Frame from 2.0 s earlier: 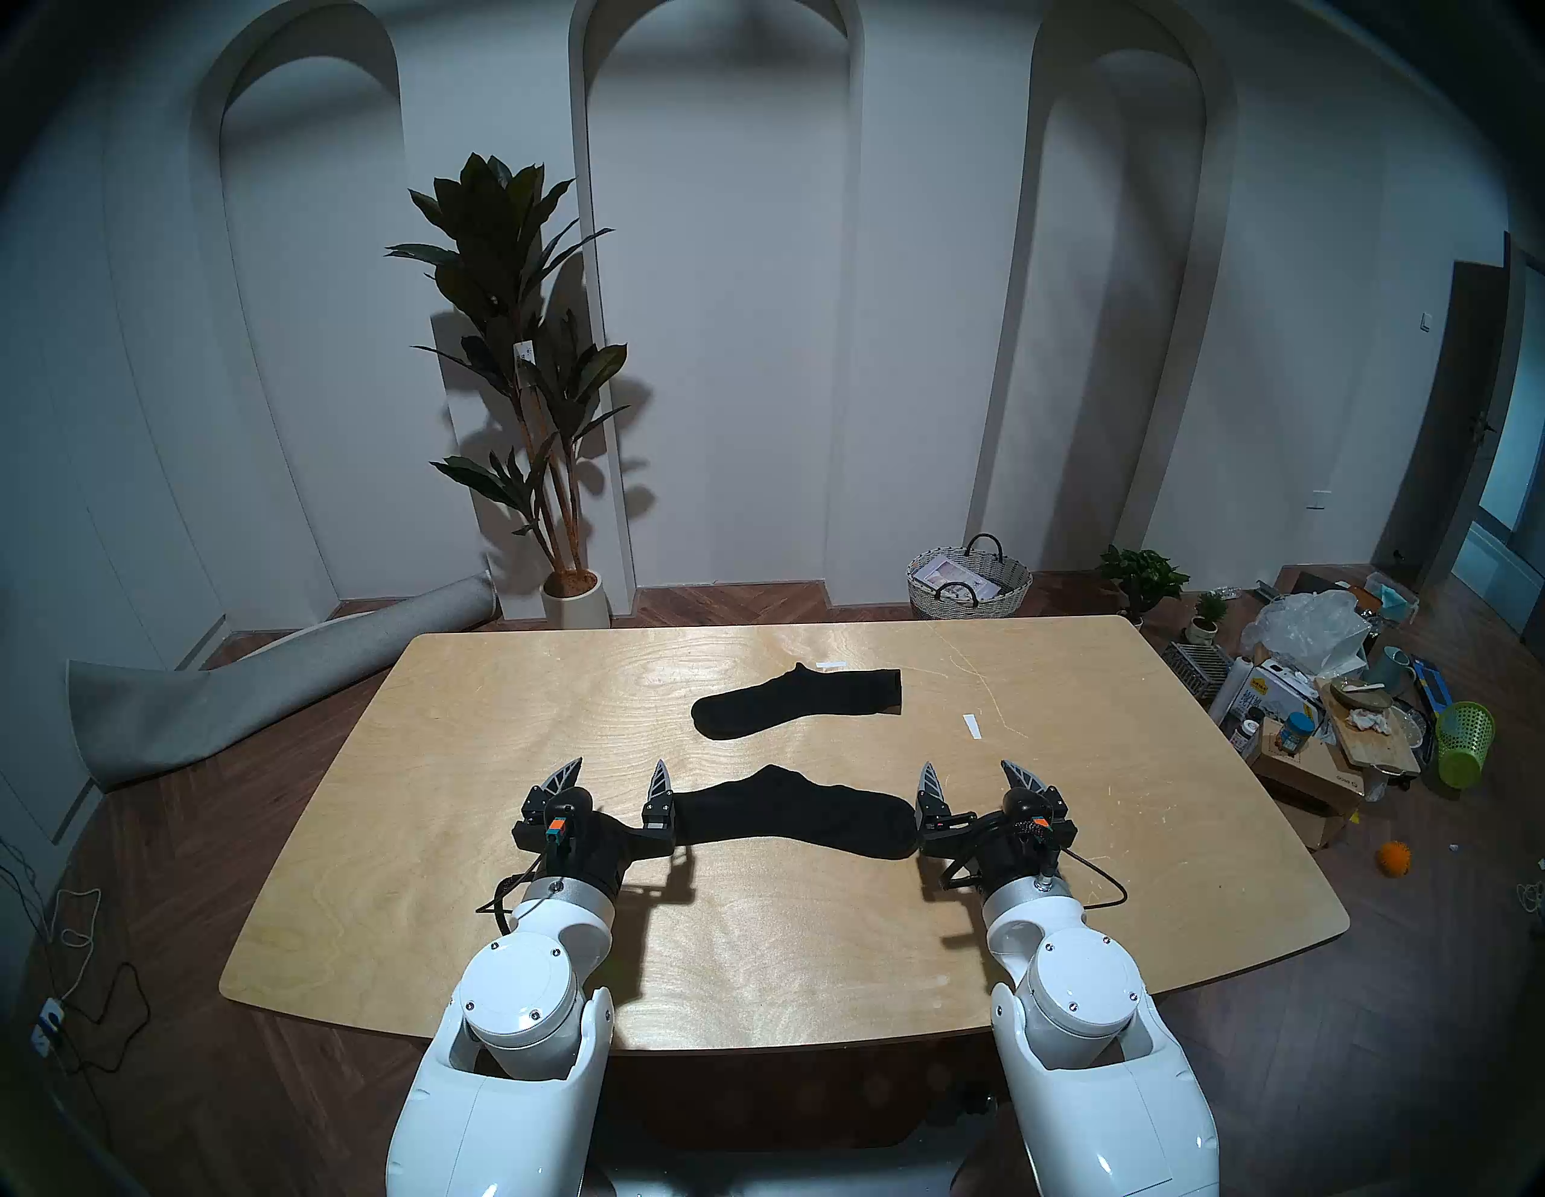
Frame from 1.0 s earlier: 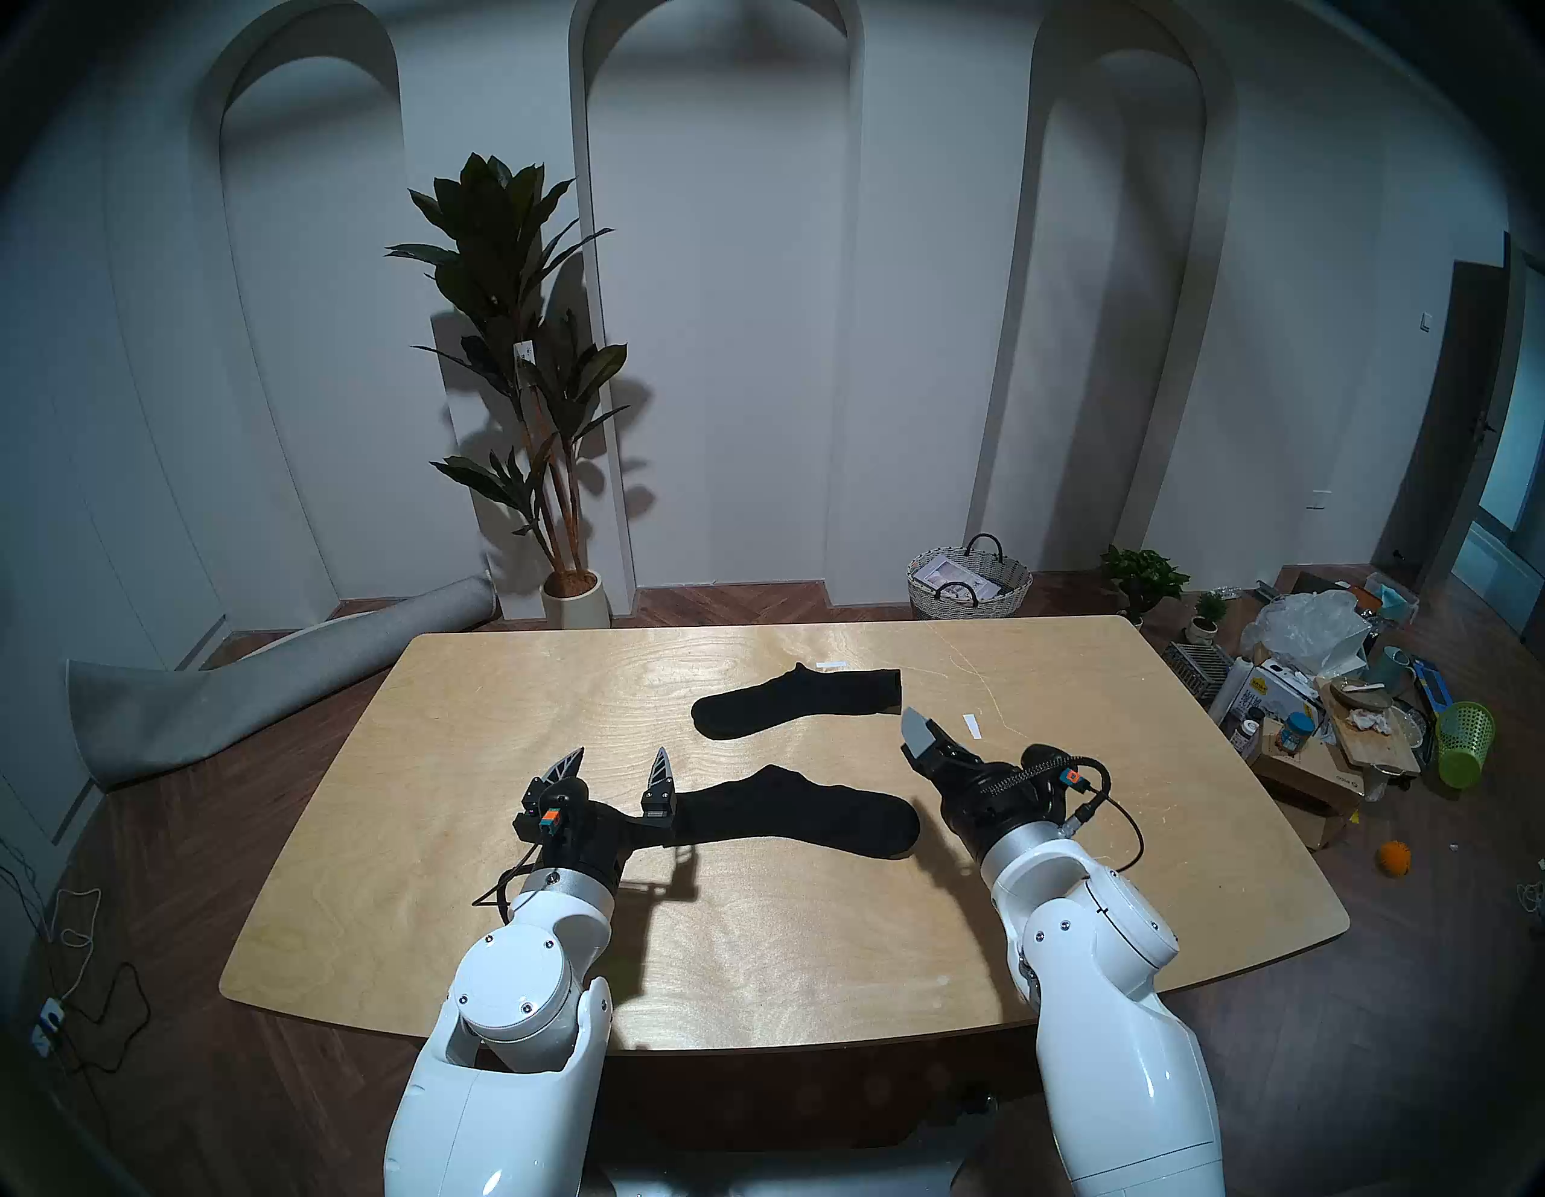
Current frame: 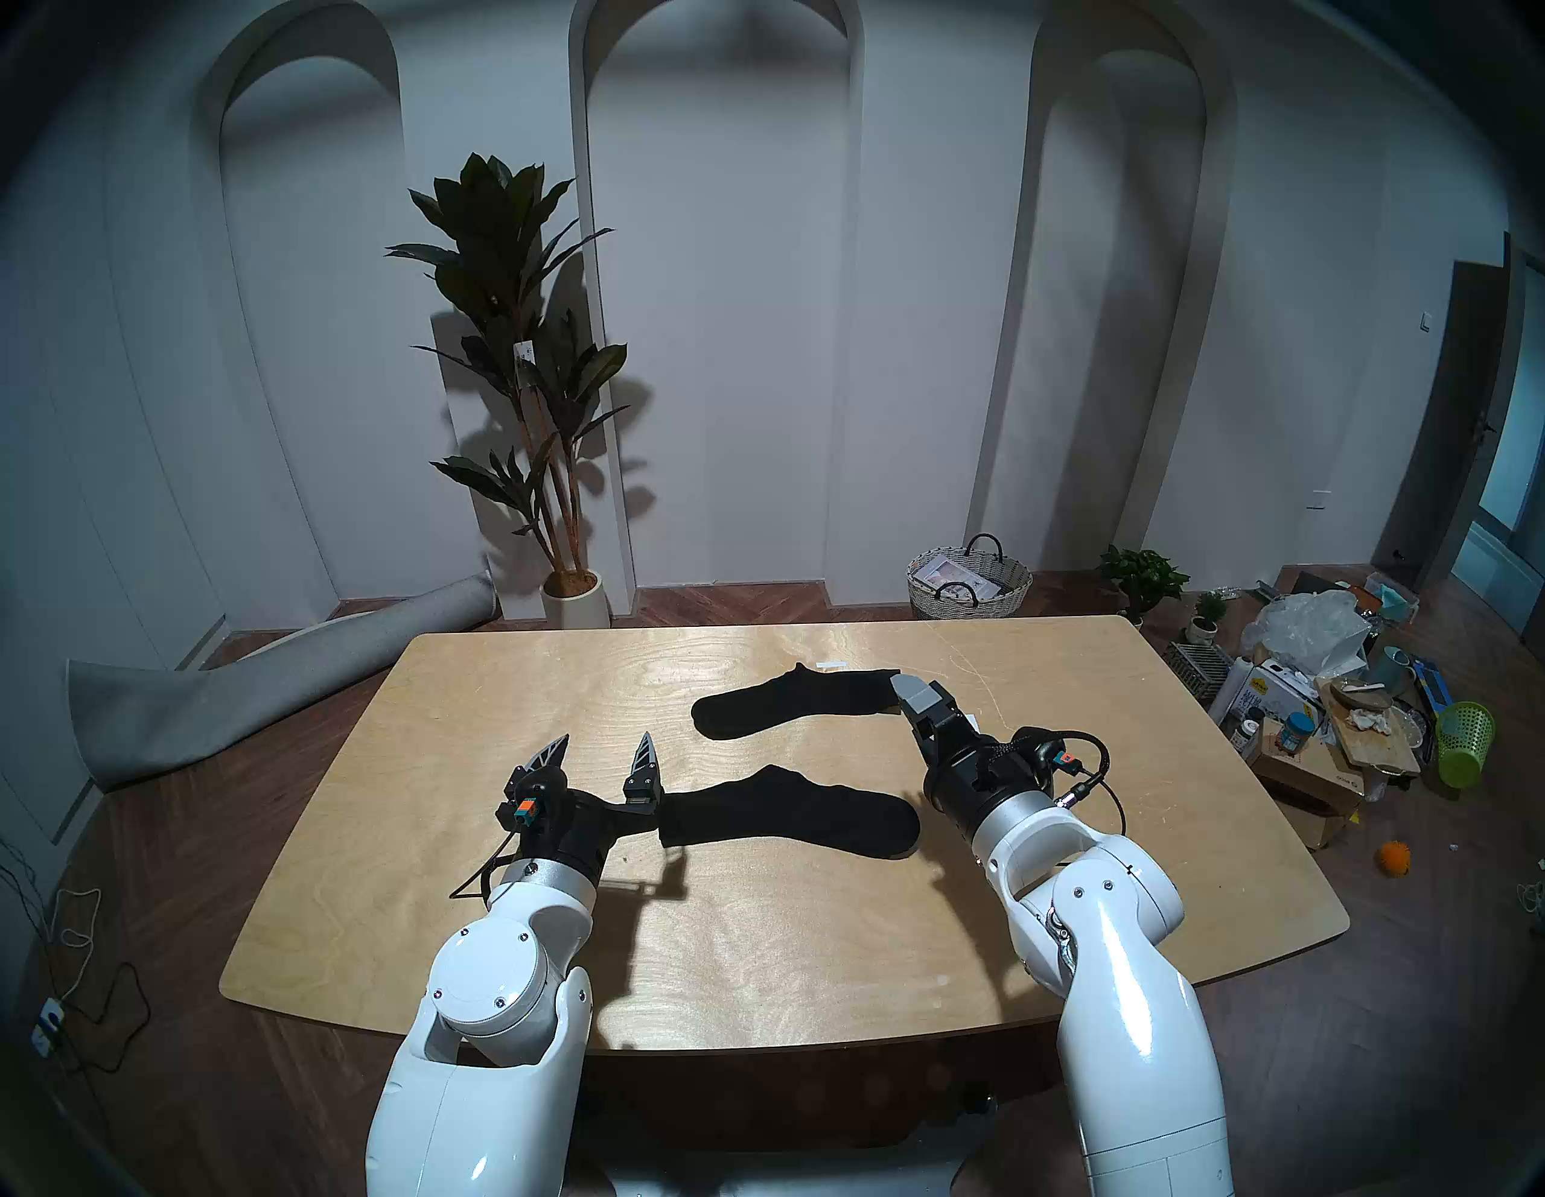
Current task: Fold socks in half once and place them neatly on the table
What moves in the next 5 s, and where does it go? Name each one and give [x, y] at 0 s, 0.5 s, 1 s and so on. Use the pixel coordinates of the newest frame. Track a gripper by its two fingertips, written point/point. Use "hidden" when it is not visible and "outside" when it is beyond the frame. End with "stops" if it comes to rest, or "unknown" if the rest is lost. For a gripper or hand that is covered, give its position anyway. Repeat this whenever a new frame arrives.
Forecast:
robot's left gripper: [572, 739]/[645, 737] [567, 734]/[640, 731] [575, 731]/[647, 728] [572, 730]/[645, 724] [568, 730]/[642, 722] [563, 731]/[638, 722] [560, 734]/[635, 724] [552, 737]/[628, 725] [549, 746]/[625, 734] [537, 751]/[614, 737] [526, 758]/[602, 739]
robot's right gripper: [912, 730]/[892, 679] [901, 730]/[904, 668] [916, 711]/[934, 645] [934, 724]/[952, 658] [913, 710]/[924, 647] [900, 709]/[905, 648] [891, 703]/[895, 643] [890, 715]/[892, 652] [900, 723]/[900, 663] [895, 713]/[889, 654] [898, 697]/[886, 640]

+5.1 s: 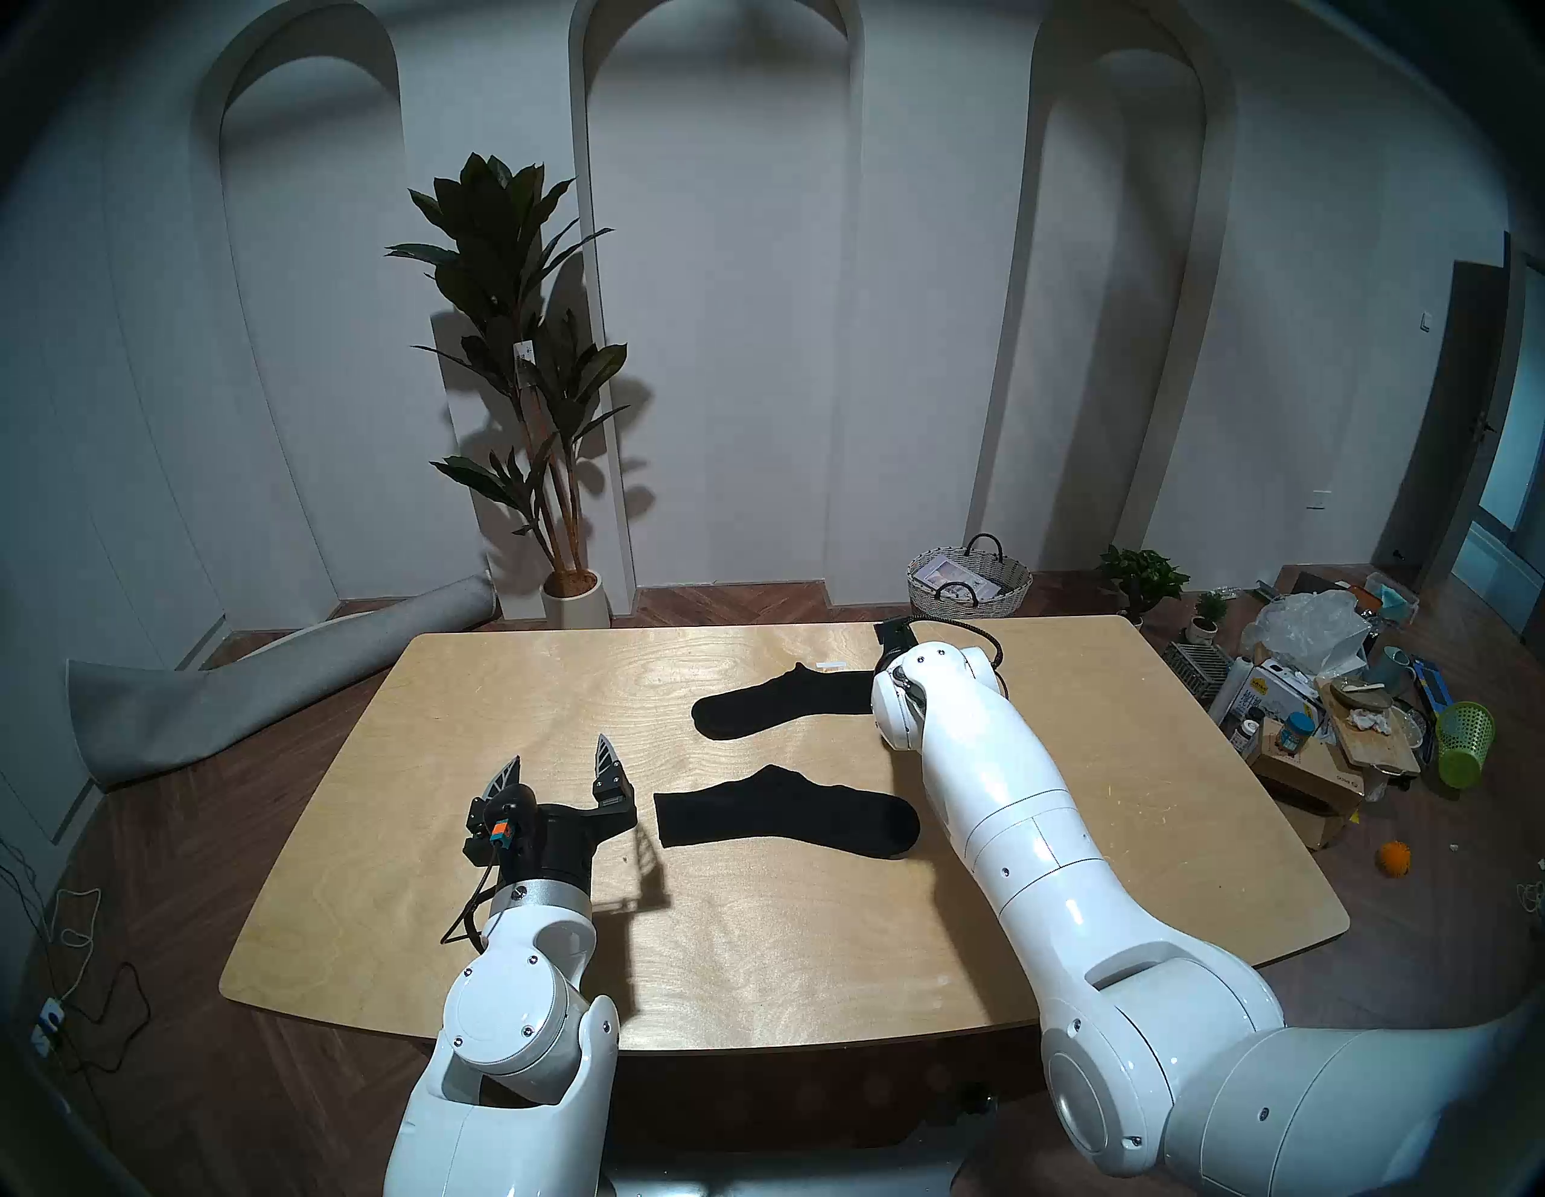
black sock: [794, 697] [794, 697] [794, 697] [794, 697] [790, 695] [793, 694] [785, 691] [773, 697] [760, 702] [752, 706] [747, 707]
robot's left gripper: [524, 759]/[600, 740] [522, 765]/[598, 745] [515, 769]/[592, 749] [502, 780]/[580, 757] [498, 787]/[576, 763] [501, 784]/[580, 760] [495, 784]/[573, 758] [459, 805]/[537, 772] [455, 818]/[535, 781] [444, 830]/[525, 790] [419, 839]/[501, 795]
robot's right gripper: [900, 697]/[887, 640] [906, 721]/[892, 663] [899, 712]/[885, 656] [890, 707]/[876, 651] [886, 714]/[879, 691] [888, 692]/[887, 690] [864, 640]/[863, 638] [810, 640]/[809, 639] [796, 651]/[795, 650] [776, 663]/[775, 663] [761, 677]/[759, 676]

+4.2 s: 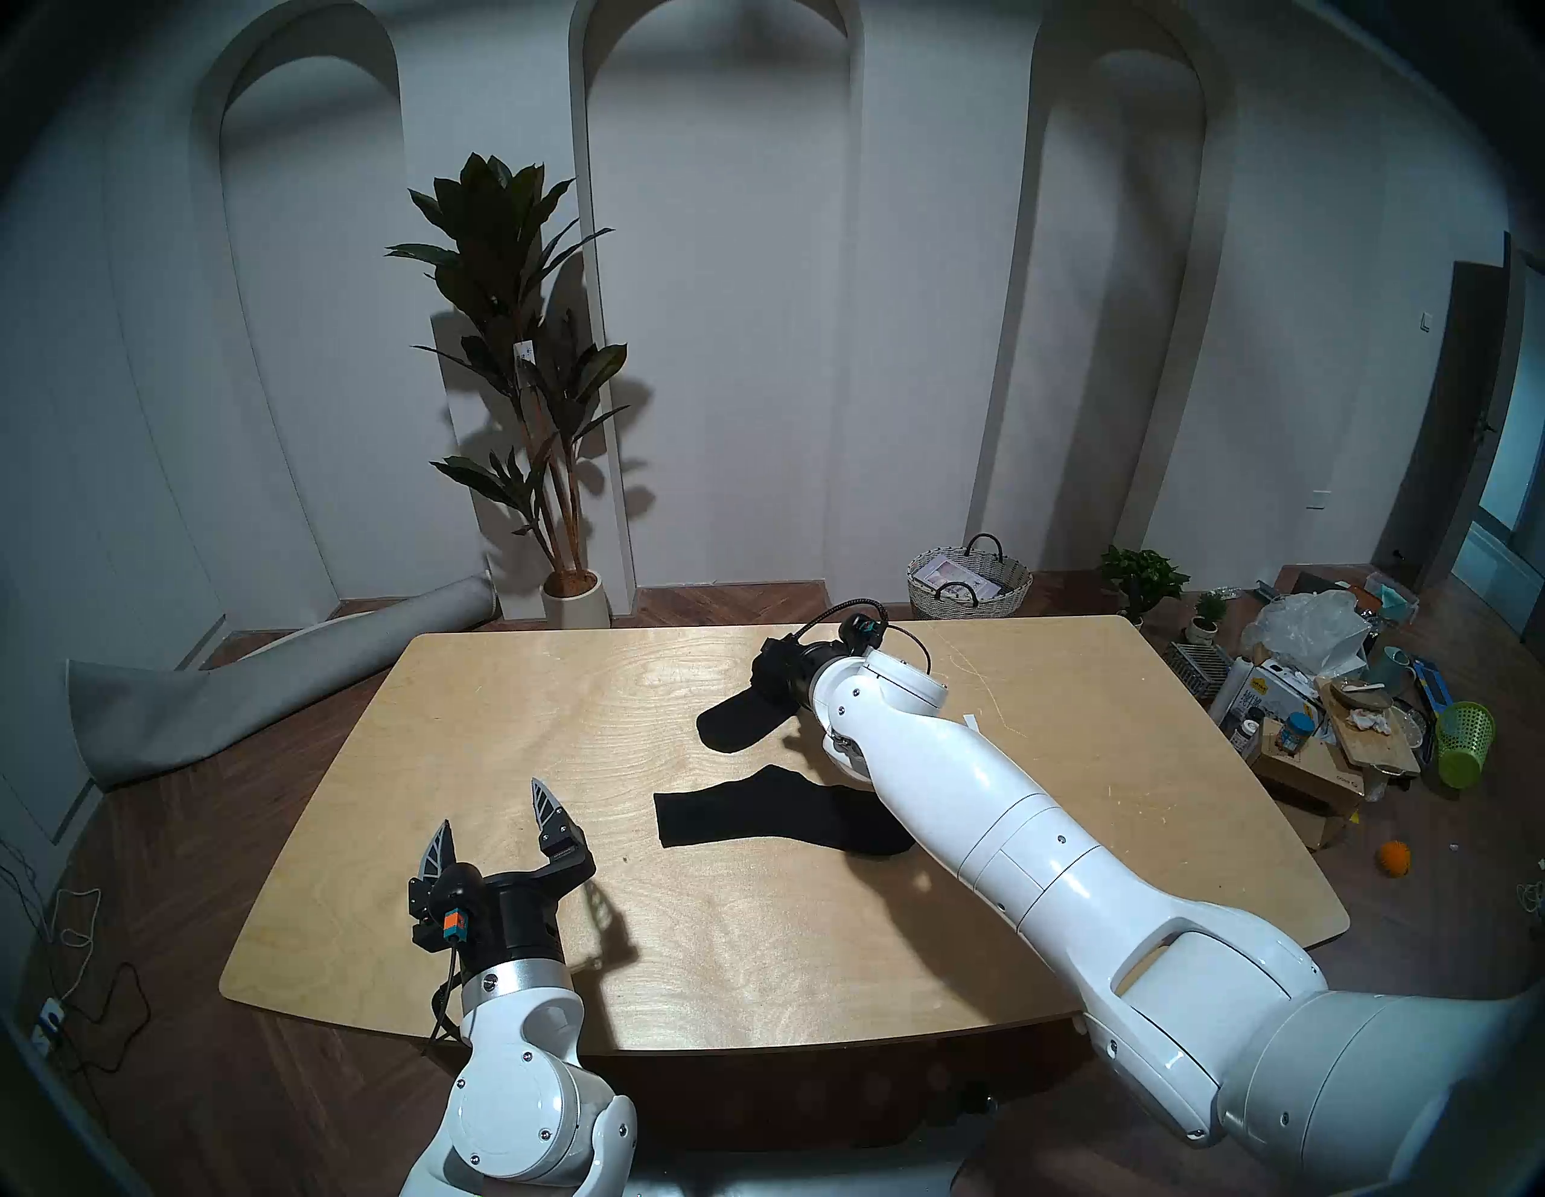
robot's left gripper: [453, 822]/[533, 784] [436, 835]/[517, 793] [409, 841]/[490, 796] [392, 852]/[474, 804] [389, 869]/[471, 818] [382, 883]/[465, 830] [423, 828]/[513, 785] [478, 807]/[571, 778] [533, 775]/[626, 760] [552, 724]/[644, 725] [566, 694]/[654, 709]
robot's right gripper: [792, 657]/[791, 656] [772, 672]/[770, 671] [748, 674]/[746, 673] [725, 680]/[723, 679] [722, 686]/[720, 686] [728, 690]/[671, 687] [732, 628]/[686, 598] [834, 634]/[804, 589] [1000, 575]/[979, 525] [1101, 533]/[1077, 483] [1113, 599]/[1068, 567]

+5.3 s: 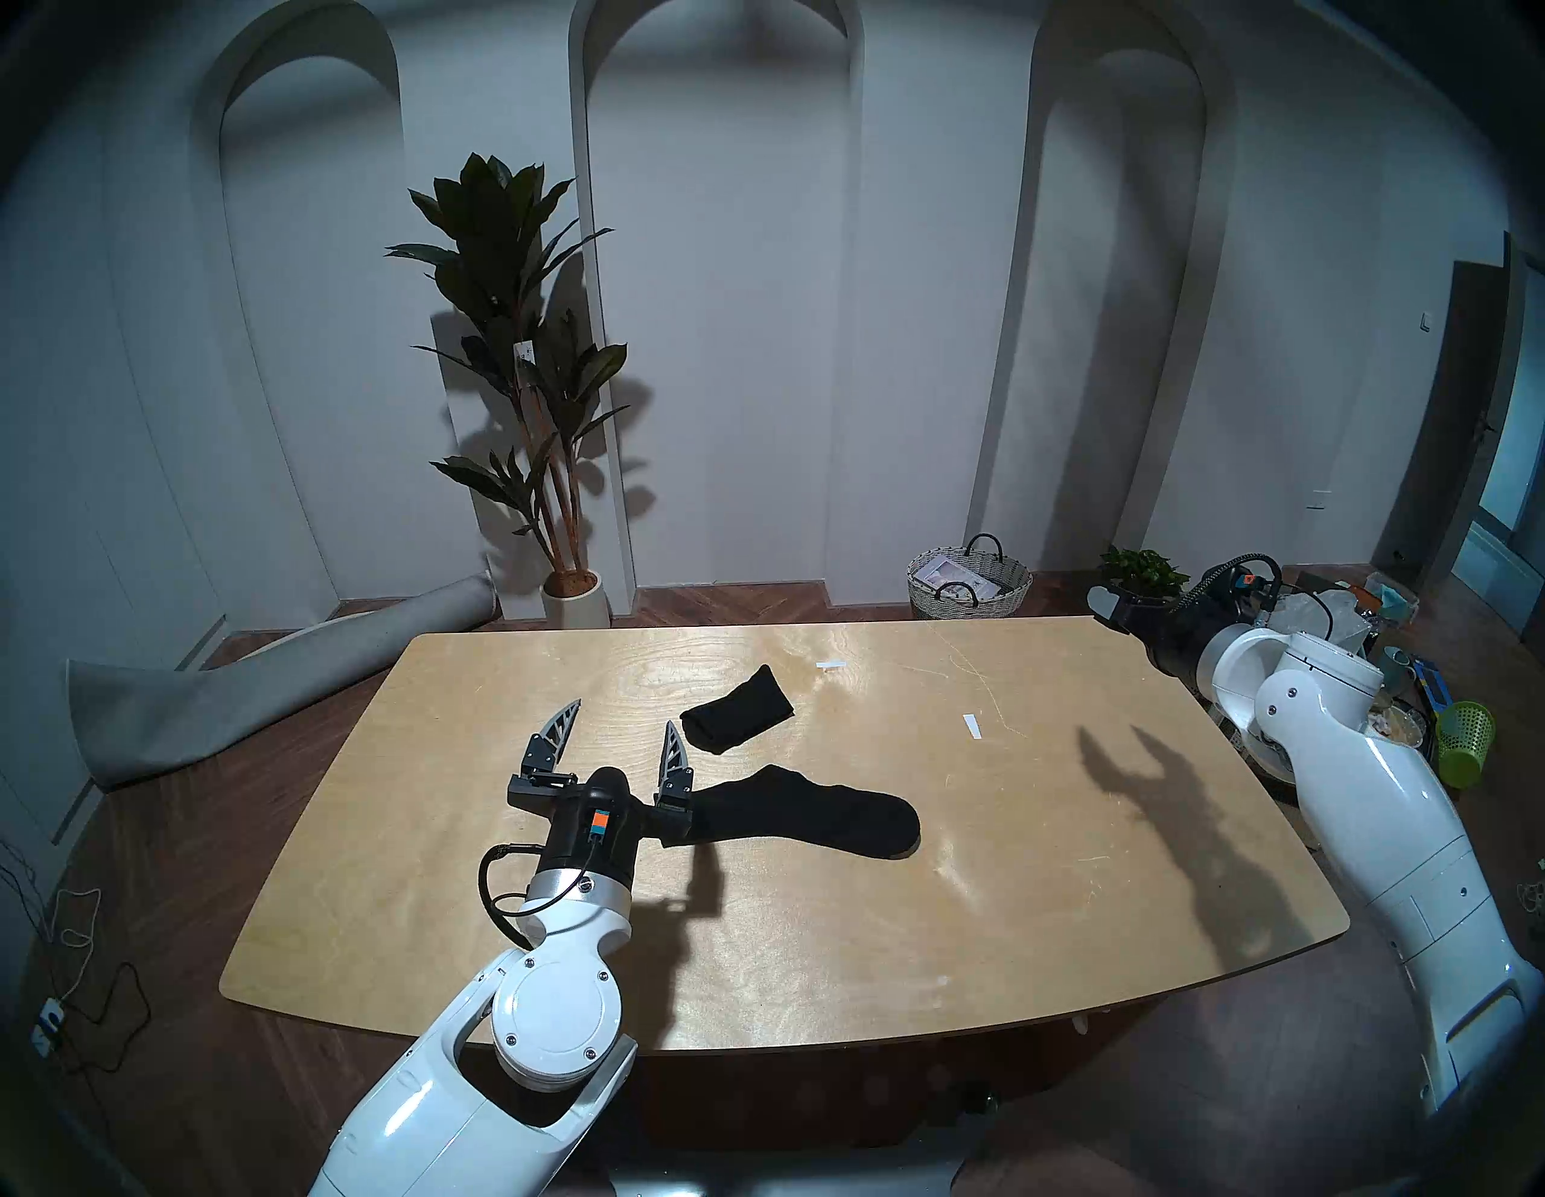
robot's left gripper: [584, 705]/[666, 725] [586, 706]/[669, 708] [569, 759]/[638, 730] [582, 810]/[625, 756] [620, 831]/[640, 766] [658, 849]/[679, 781] [675, 854]/[695, 784] [671, 839]/[690, 771] [668, 826]/[685, 759] [674, 829]/[689, 780] [645, 805]/[646, 803]
robot's right gripper: [1145, 612]/[1092, 592] [1175, 639]/[1115, 637] [1193, 645]/[1133, 654] [1208, 640]/[1150, 658] [1212, 637]/[1163, 666] [1221, 623]/[1179, 661] [1228, 615]/[1190, 657] [1243, 600]/[1208, 644] [1247, 584]/[1213, 631] [1259, 567]/[1225, 615] [1269, 571]/[1233, 620]

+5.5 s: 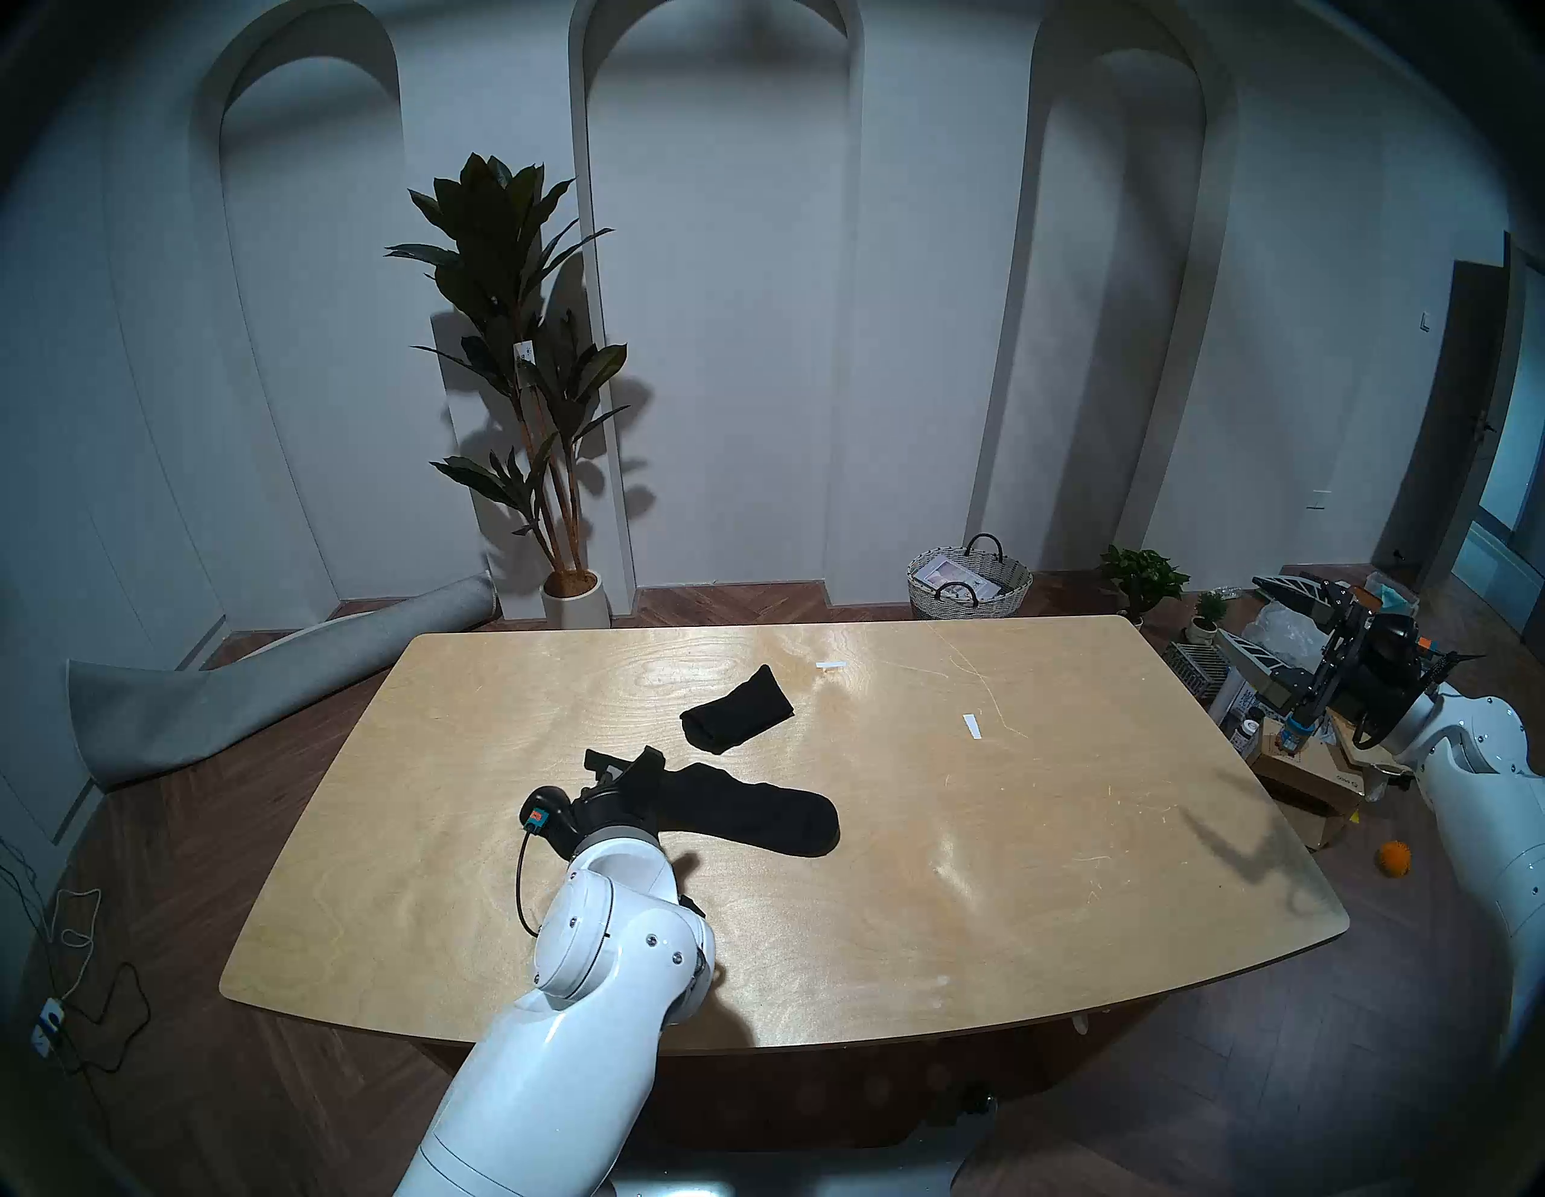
black sock: [722, 804] [736, 811] [763, 816] [770, 816] [778, 820] stops
robot's left gripper: [610, 774]/[611, 772] [668, 746]/[671, 744] [735, 770]/[738, 770] [768, 782]/[770, 782] [796, 794]/[799, 795] [769, 784]/[848, 784] [660, 684]/[742, 689] [543, 600]/[625, 607] [500, 585]/[580, 595] [488, 587]/[563, 600] [475, 597]/[545, 610]
robot's right gripper: [1255, 581]/[1220, 631] [1248, 590]/[1212, 640] [1252, 594]/[1214, 641] [1257, 600]/[1217, 646] [1273, 597]/[1233, 643] [1277, 601]/[1239, 647] [1222, 621]/[1184, 650] [1159, 586]/[1124, 599] [1127, 580]/[1090, 580] [1142, 577]/[1099, 567] [1117, 592]/[1069, 578]

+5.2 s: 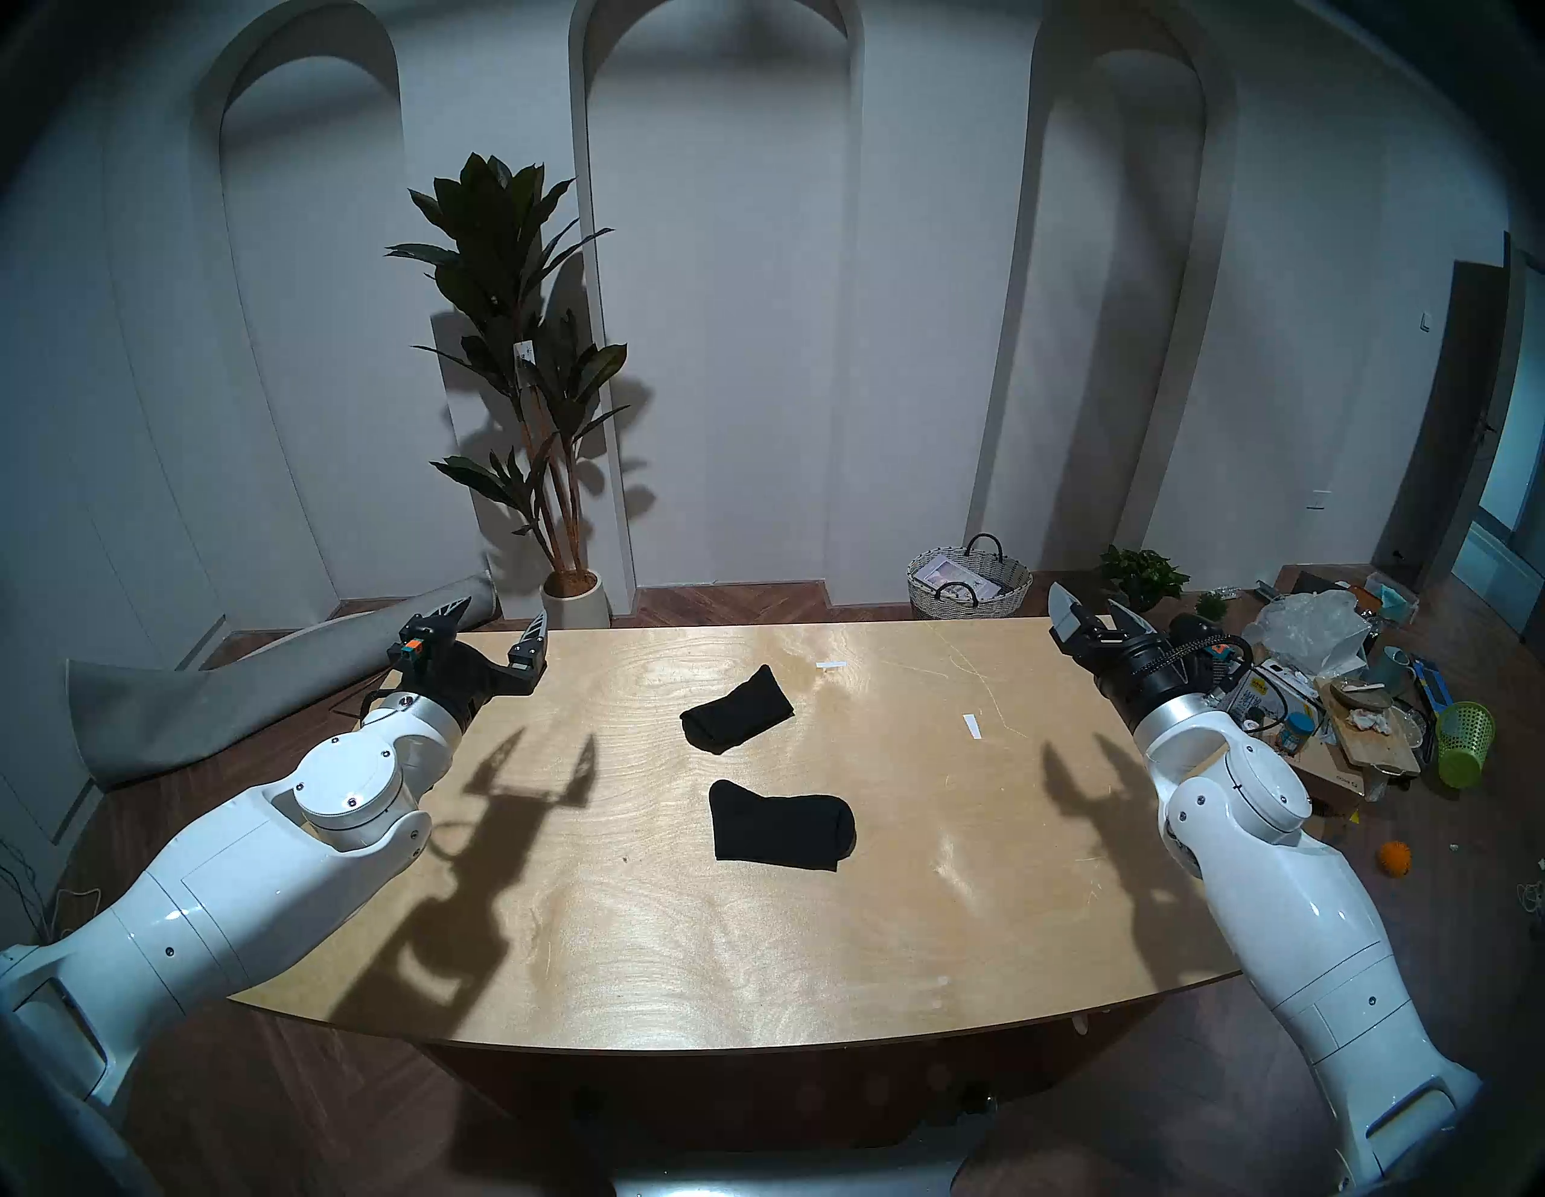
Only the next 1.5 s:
robot's left gripper: [473, 601]/[541, 614] [475, 600]/[537, 605] [492, 613]/[551, 614] [492, 625]/[554, 621]
robot's right gripper: [1105, 600]/[1056, 583] [1095, 612]/[1037, 594] [1080, 624]/[1017, 607] [1062, 618]/[1004, 609]

